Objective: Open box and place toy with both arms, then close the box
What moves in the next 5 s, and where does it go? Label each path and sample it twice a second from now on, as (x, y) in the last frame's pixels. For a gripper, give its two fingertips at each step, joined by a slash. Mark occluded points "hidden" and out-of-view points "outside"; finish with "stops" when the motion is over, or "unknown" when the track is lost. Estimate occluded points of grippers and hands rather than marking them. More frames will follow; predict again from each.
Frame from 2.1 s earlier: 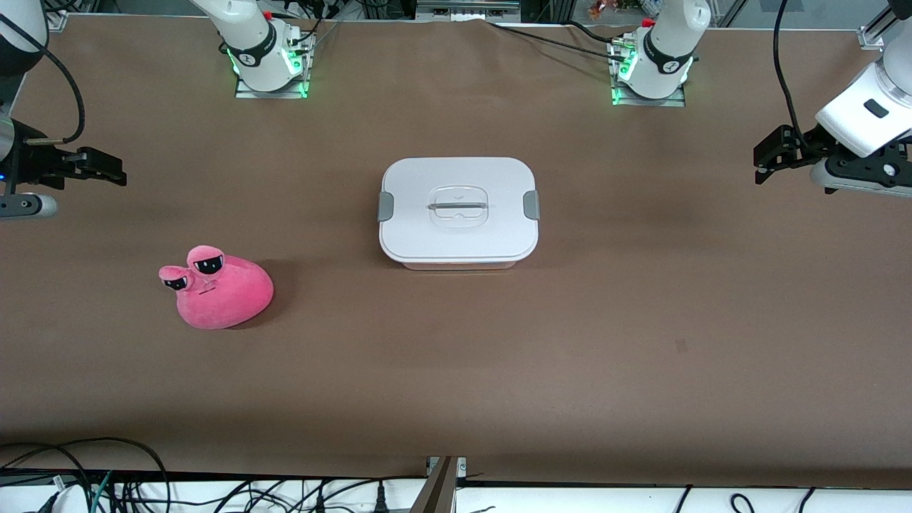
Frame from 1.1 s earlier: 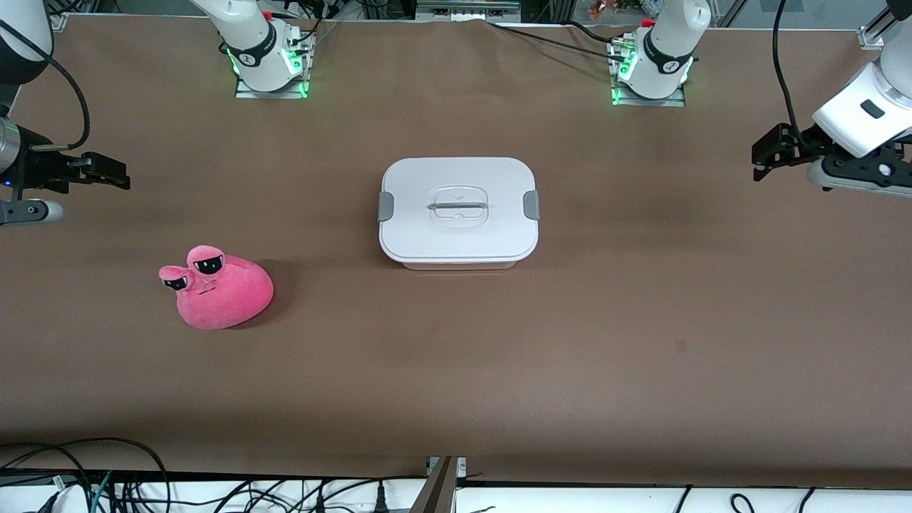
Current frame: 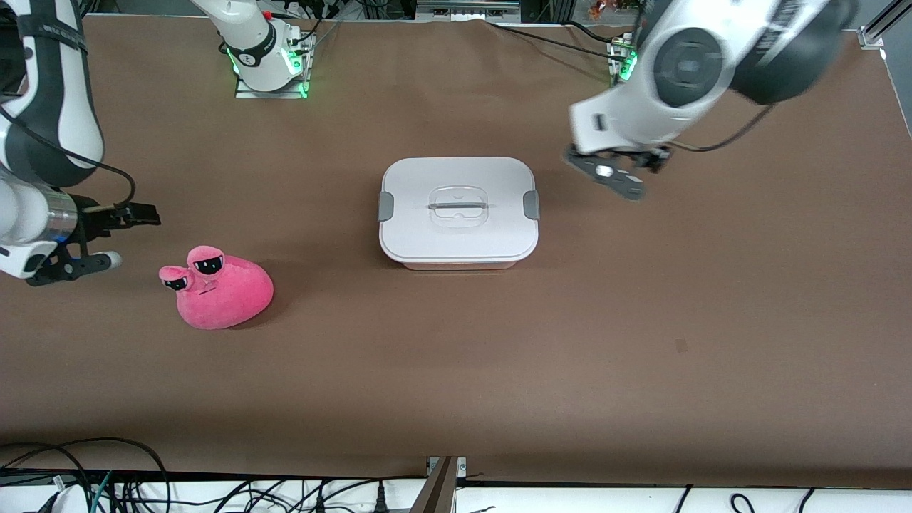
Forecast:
white box lid with grey latches: (459, 209) (459, 209) (459, 209) (459, 209) (459, 208) (459, 201) (478, 189) (528, 201) (607, 212) (685, 222) (685, 222)
pink plush toy: (219, 288) (219, 288) (219, 288) (220, 294) (222, 304) (224, 309) (227, 307) (244, 279) (293, 248) (342, 217) (373, 202)
robot's left gripper: (592, 135)/(635, 162) (490, 155)/(519, 189) (466, 189)/(485, 227) (458, 192)/(468, 217) (463, 203)/(464, 207) (463, 191)/(463, 194) (476, 176)/(476, 179) (535, 188)/(536, 192) (636, 203)/(637, 207) (699, 216)/(699, 220) (698, 214)/(699, 218)
robot's right gripper: (109, 230)/(155, 219) (135, 249)/(177, 234) (155, 259)/(195, 243) (165, 274)/(206, 257) (175, 297)/(216, 281) (194, 307)/(211, 300) (202, 306)/(207, 305) (213, 277)/(218, 275) (269, 235)/(273, 231) (335, 207)/(337, 202) (376, 194)/(379, 190)

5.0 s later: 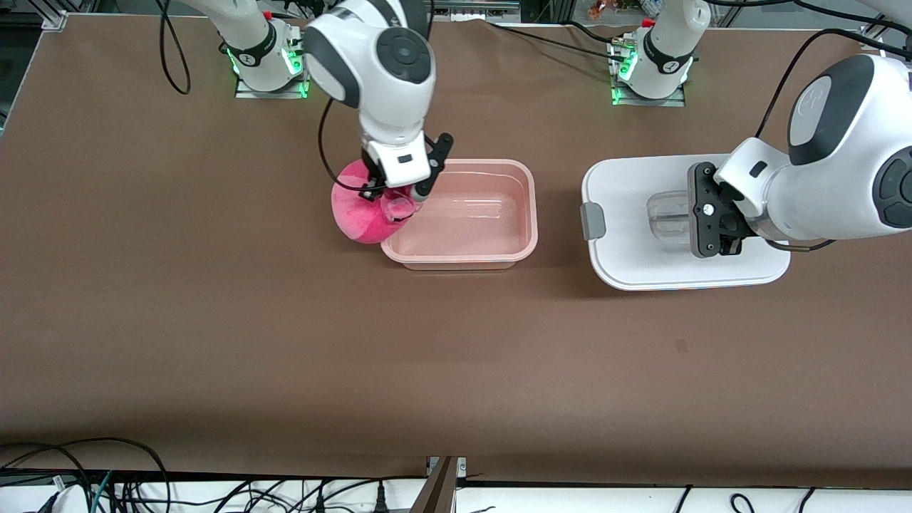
white box lid with grey latches: (685, 222) (684, 221) (667, 216) (587, 203) (490, 202) (465, 203) (459, 209) stops
pink plush toy: (373, 202) (423, 215) (440, 222) (443, 222) (443, 222) hidden hidden hidden hidden hidden hidden
robot's left gripper: (698, 214)/(699, 218) (696, 214)/(696, 218) (694, 213)/(694, 217) (589, 192)/(589, 196) (490, 200)/(489, 203) (467, 194)/(467, 197) (463, 203)/(463, 206) (464, 205)/(464, 208) (464, 204)/(464, 207) (465, 199)/(465, 211) (482, 169)/(486, 211)
robot's right gripper: (376, 194)/(379, 190) (404, 188)/(426, 166) (345, 189)/(389, 162) (158, 251)/(215, 238) (105, 244)/(162, 240) (66, 213)/(118, 219) (63, 182)/(115, 187) (65, 163)/(118, 167) (62, 165)/(115, 168) (55, 169)/(108, 172) (60, 174)/(112, 178)

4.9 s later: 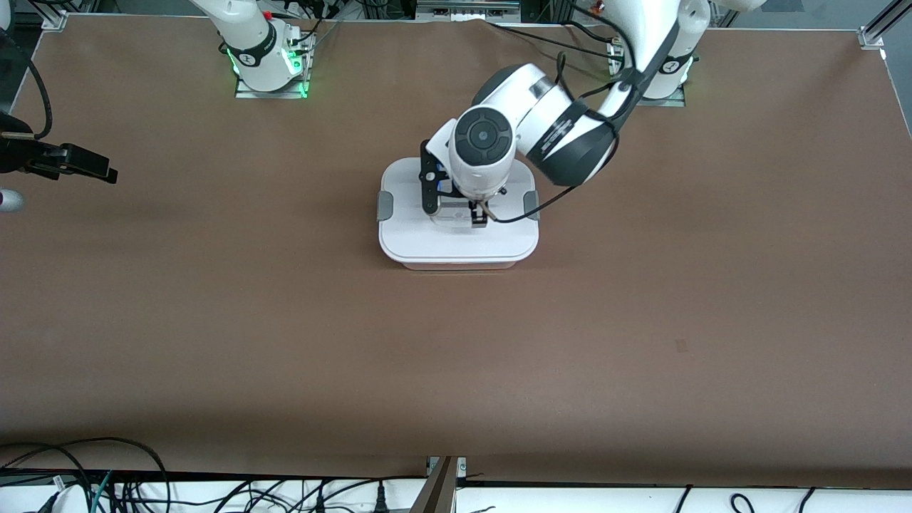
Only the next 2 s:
robot's left gripper: (477, 175)/(479, 214) (561, 153)/(593, 193) (652, 167)/(710, 189) (754, 200)/(817, 207) (751, 177)/(813, 183)

